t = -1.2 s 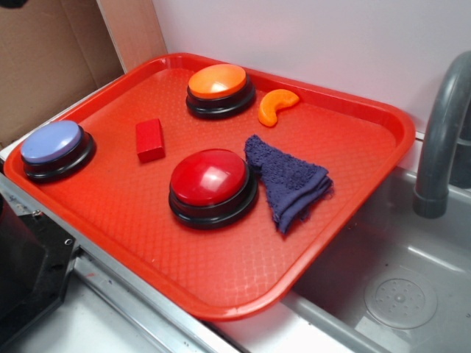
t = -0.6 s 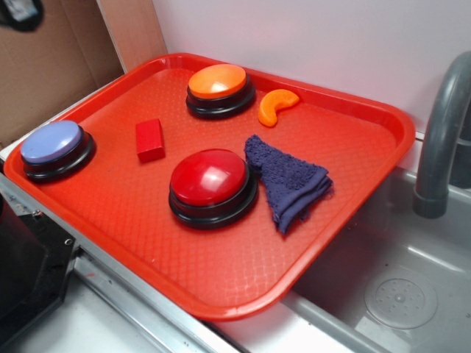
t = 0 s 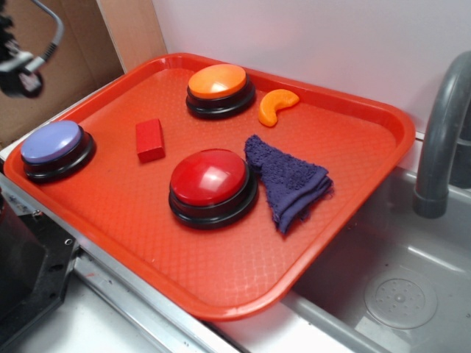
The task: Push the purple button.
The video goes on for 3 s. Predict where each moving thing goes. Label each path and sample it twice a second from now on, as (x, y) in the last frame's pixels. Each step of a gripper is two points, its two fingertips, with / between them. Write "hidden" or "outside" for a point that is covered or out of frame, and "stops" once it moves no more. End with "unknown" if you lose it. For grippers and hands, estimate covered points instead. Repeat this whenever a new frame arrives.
robot's right gripper: outside/(38, 101) (44, 116)/(78, 128) (49, 125)/(76, 140) (34, 103)/(64, 119) (2, 55)/(36, 70) (2, 49)/(37, 64) (3, 36)/(39, 48)

